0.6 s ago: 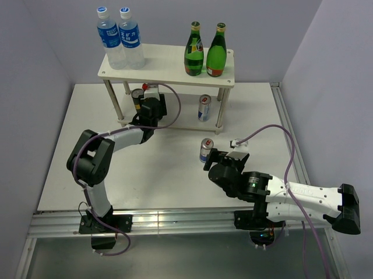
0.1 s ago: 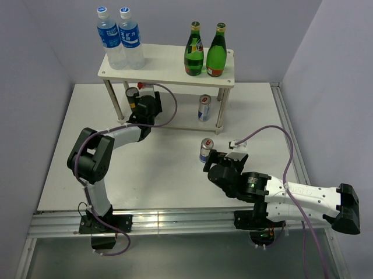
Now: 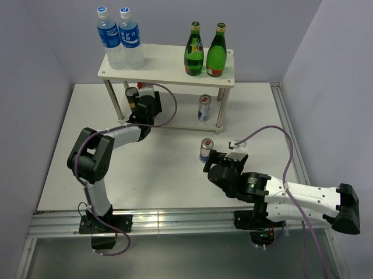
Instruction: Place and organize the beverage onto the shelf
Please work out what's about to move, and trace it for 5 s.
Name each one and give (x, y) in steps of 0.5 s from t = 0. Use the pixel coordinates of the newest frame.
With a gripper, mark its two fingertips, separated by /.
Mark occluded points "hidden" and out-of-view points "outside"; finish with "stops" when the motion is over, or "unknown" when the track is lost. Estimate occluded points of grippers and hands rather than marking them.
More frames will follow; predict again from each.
black and yellow can: (149, 95) (150, 98) (150, 100) (151, 103) stops
silver and blue Red Bull can: (206, 150) (206, 150) (206, 150) (206, 150) (206, 150) (206, 150) (206, 150) hidden hidden hidden (190, 107)
robot's left gripper: (143, 101)/(155, 100) (141, 103)/(157, 101) (144, 109)/(161, 108) (142, 126)/(161, 124) (172, 152)/(189, 160) (176, 151)/(193, 159) (158, 148)/(176, 155) (144, 150)/(164, 155) (139, 149)/(160, 153) stops
robot's right gripper: (208, 157)/(228, 159) (208, 157)/(229, 160) (212, 158)/(232, 161) (213, 160)/(233, 163) (215, 159)/(235, 163) (200, 161)/(219, 163) (196, 155)/(215, 159) (200, 148)/(210, 150) (193, 142)/(204, 144) (182, 128)/(194, 130) (186, 116)/(197, 119)

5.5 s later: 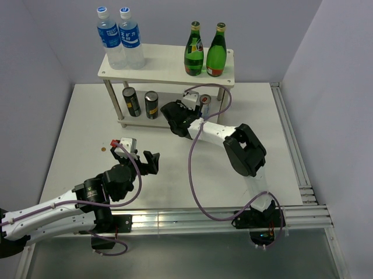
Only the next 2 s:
robot's left gripper: (137, 150)/(158, 153) (137, 150)/(158, 153) (136, 150)/(157, 152) (135, 150)/(157, 152) (130, 136)/(153, 137)
robot's right gripper: (183, 112)/(194, 116) (181, 110)/(199, 115) (182, 123)/(200, 127) (181, 158)/(202, 157) (211, 136)/(235, 138)

